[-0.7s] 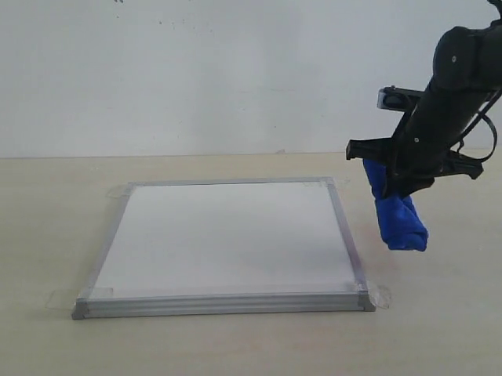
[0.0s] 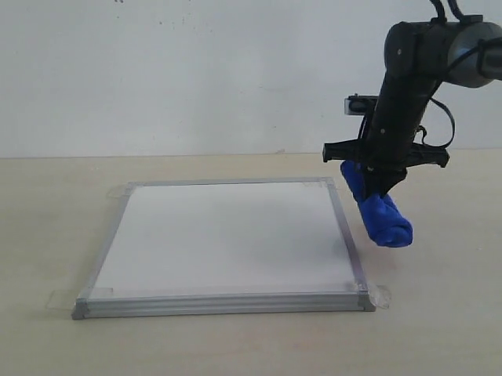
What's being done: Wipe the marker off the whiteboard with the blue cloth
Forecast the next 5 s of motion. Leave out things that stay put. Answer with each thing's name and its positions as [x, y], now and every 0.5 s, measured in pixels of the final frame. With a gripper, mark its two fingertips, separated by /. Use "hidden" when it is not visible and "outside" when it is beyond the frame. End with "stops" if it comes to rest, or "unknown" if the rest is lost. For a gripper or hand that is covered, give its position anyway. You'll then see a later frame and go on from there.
rolled blue cloth: [376, 204] [375, 221] [375, 227] [377, 233] [375, 236] stops
robot's right gripper: [361, 199]/[369, 200] [361, 229]/[370, 229] [357, 221]/[366, 223] [360, 237]/[369, 238] [354, 235]/[362, 236] [352, 234]/[361, 235] [340, 230]/[375, 237] [370, 201]/[373, 202] [382, 235]/[383, 235] [413, 168]/[414, 168] [450, 202]/[450, 202]

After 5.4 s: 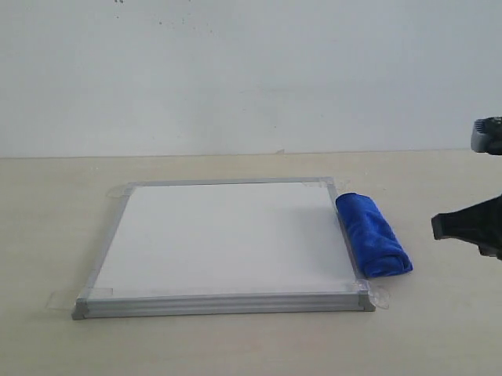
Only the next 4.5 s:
robot's right gripper: [484, 247]/[484, 247] outside outside outside outside outside outside outside stops

